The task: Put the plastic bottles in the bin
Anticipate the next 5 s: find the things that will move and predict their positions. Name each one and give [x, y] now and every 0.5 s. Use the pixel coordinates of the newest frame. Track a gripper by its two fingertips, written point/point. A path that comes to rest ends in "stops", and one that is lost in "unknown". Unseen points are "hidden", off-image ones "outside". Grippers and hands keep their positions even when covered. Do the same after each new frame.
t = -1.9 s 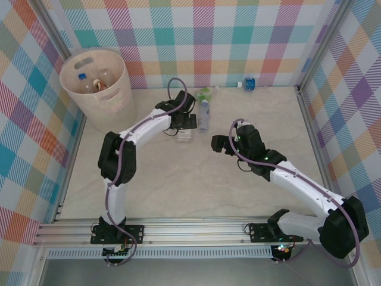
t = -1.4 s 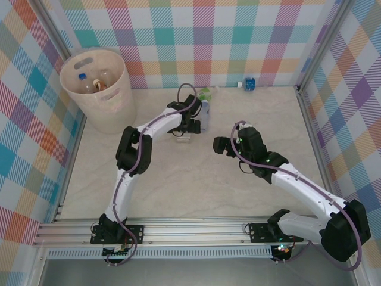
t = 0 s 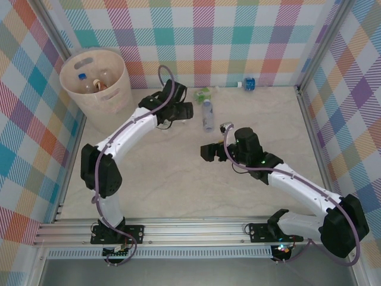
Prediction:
clear square bottle with white label: [178, 106] [161, 88] [131, 54] [96, 40] [90, 50] [97, 64] [102, 71] stops
robot's left gripper: [169, 112]/[187, 111] [157, 101]/[174, 96] [137, 73]/[154, 66] [91, 53]/[108, 41] [83, 63]/[98, 50] [77, 66]/[94, 48] [89, 68]/[105, 51] [145, 73]/[168, 66] [158, 96]/[178, 97] [159, 110]/[177, 113] [162, 112]/[174, 114]
robot's right gripper: [201, 148]/[218, 143] [194, 146]/[210, 138] [192, 145]/[208, 138] [192, 146]/[208, 138] [192, 145]/[209, 138] [195, 145]/[213, 137] [199, 145]/[218, 137] [206, 145]/[226, 139] [215, 146]/[236, 142] [217, 148]/[238, 144] [216, 148]/[237, 145]

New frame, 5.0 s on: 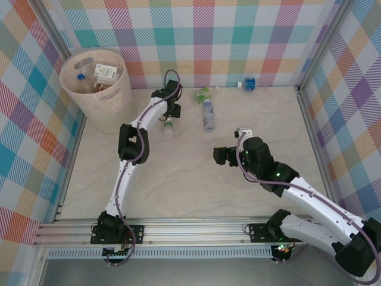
small bottle with white and teal label: [169, 118] [152, 100] [134, 83] [126, 79] [118, 79] [111, 78] stops
robot's left gripper: [162, 112]/[174, 114] [158, 108]/[169, 108] [136, 71]/[148, 69] [88, 52]/[101, 47] [91, 52]/[109, 50] [92, 54]/[114, 51] [102, 62]/[122, 57] [109, 64]/[125, 55] [142, 84]/[156, 73] [158, 123]/[173, 113] [154, 129]/[169, 119]
robot's right gripper: [216, 148]/[237, 145] [215, 148]/[235, 144] [210, 146]/[230, 141] [207, 146]/[227, 141] [209, 146]/[229, 142] [209, 146]/[229, 143] [211, 145]/[231, 142] [224, 135]/[244, 136] [237, 122]/[255, 128] [211, 123]/[228, 127] [202, 123]/[218, 124]

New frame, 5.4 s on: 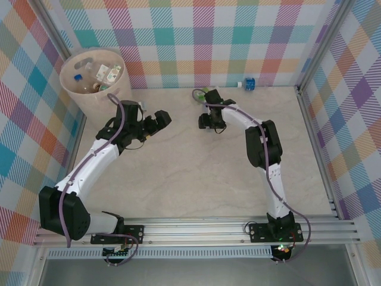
tall pale blue bottle: [208, 116] [203, 124] [198, 133] [194, 140] [187, 137] [181, 133] [160, 112] [125, 83] [92, 66] [80, 71] [85, 79]
robot's left gripper: [154, 130]/[169, 120] [160, 132]/[174, 121] [183, 139]/[195, 129] [193, 138]/[204, 130] [194, 134]/[201, 129] [181, 128]/[189, 124] [150, 103]/[161, 98] [112, 71]/[125, 66] [59, 43]/[73, 36] [53, 65]/[63, 56] [62, 76]/[77, 60]
robot's right gripper: [203, 126]/[215, 125] [212, 131]/[222, 131] [206, 151]/[214, 150] [194, 157]/[201, 155] [189, 157]/[203, 152] [198, 146]/[215, 141] [205, 142]/[222, 140] stops

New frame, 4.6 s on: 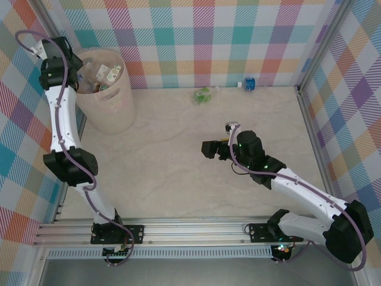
tall pale blue bottle: [80, 74] [86, 79] stops
clear bottle with lime green label: [205, 94] [205, 94] [205, 94] [205, 94] [205, 94] [205, 94] [205, 94] [205, 95] [202, 98] [200, 102] [200, 103]
robot's left gripper: [56, 70]/[68, 59] [63, 76]/[78, 59] [77, 69]/[93, 52] [111, 60]/[127, 47] [161, 85]/[178, 79] [168, 116]/[186, 111] [157, 127]/[176, 121] [153, 131]/[172, 124] [156, 134]/[174, 127] [152, 133]/[172, 126] [150, 133]/[170, 126]
robot's right gripper: [203, 143]/[220, 141] [207, 140]/[225, 140] [215, 138]/[234, 141] [226, 134]/[244, 139] [229, 136]/[246, 142] [214, 122]/[231, 128] [201, 102]/[218, 108] [200, 92]/[215, 99] [198, 96]/[209, 101] [189, 113]/[200, 117] [197, 95]/[212, 101]

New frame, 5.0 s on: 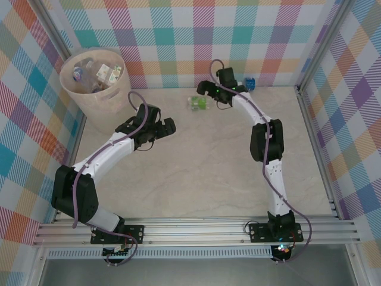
clear bottle with lime green label: [200, 103] [199, 104] [195, 107] [192, 109] [195, 111] [199, 114] [201, 117] [193, 130] [190, 133] [174, 125] [148, 106]
robot's left gripper: [150, 133]/[170, 126] [150, 135]/[170, 128] [149, 137]/[168, 130] [147, 137]/[167, 130] [147, 137]/[167, 130] [154, 136]/[172, 128] [173, 128]/[185, 116] [184, 129]/[195, 119] [185, 128]/[192, 122] [167, 120]/[175, 114] [132, 94]/[144, 89]
robot's right gripper: [199, 90]/[215, 96] [194, 97]/[208, 98] [186, 111]/[201, 110] [189, 113]/[205, 109] [190, 119]/[200, 116] [196, 122]/[204, 120] [202, 135]/[210, 133] [192, 141]/[198, 138] [186, 143]/[198, 136] [202, 127]/[220, 118] [220, 116]/[243, 114]

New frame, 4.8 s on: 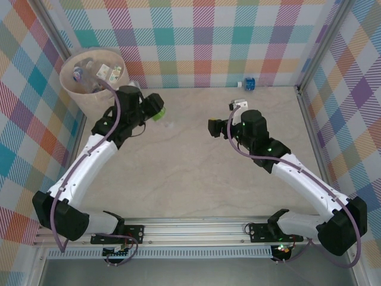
clear bottle with lime green label: [160, 114] [123, 89] [95, 68] hidden hidden hidden [105, 83] [106, 82] [107, 82] [107, 82] hidden
robot's left gripper: [149, 106]/[158, 100] [106, 77]/[120, 72] [67, 53]/[83, 47] [63, 52]/[77, 47] [84, 79]/[96, 77] [80, 69]/[104, 63] [97, 76]/[117, 69] [94, 78]/[112, 69] [105, 79]/[121, 68] [104, 80]/[121, 69] [109, 77]/[125, 65]
robot's right gripper: [211, 120]/[233, 115] [225, 114]/[249, 113] [224, 118]/[248, 118] [224, 122]/[247, 121] [223, 125]/[246, 124] [222, 126]/[245, 124] [221, 126]/[244, 124] [221, 127]/[243, 125] [219, 127]/[241, 125] [219, 128]/[241, 126] [232, 111]/[253, 114]

